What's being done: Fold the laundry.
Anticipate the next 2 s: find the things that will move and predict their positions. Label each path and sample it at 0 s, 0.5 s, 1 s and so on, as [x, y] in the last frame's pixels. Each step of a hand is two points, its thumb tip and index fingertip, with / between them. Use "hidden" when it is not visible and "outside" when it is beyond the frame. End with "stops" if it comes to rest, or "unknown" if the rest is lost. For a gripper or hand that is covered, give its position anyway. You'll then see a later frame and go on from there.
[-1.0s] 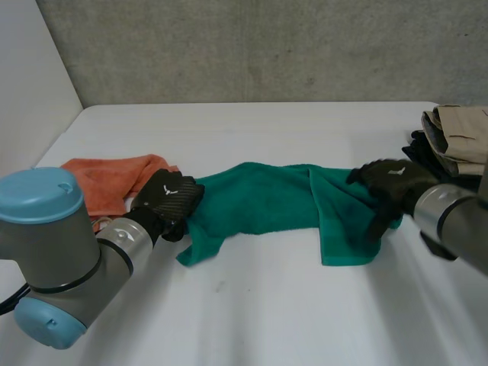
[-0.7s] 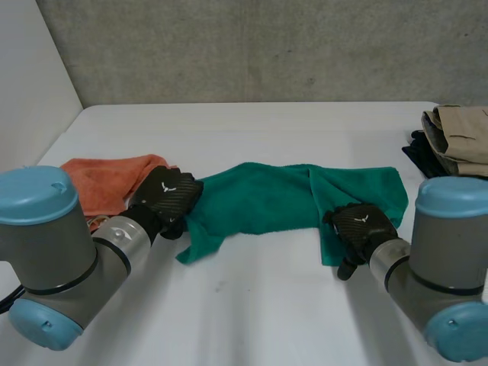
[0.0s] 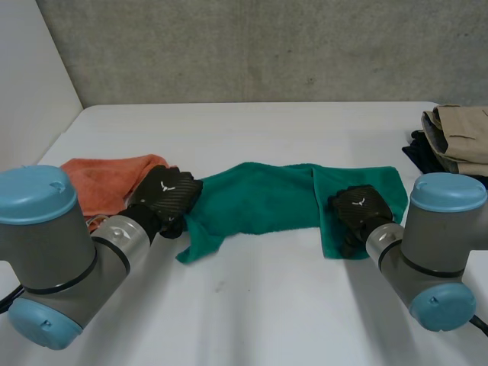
green towel: [294, 204] [291, 202] [294, 191] [290, 181] [280, 192]
left black-gloved robot hand: [183, 222]/[200, 188] [182, 221]/[199, 188] [156, 191]/[165, 169] [136, 158]/[141, 140] [153, 249]/[173, 203]
right black-gloved robot hand: [345, 254]/[330, 203] [351, 217]/[339, 186] [408, 159]/[397, 140] [421, 120]/[415, 101] [405, 166]/[394, 151]

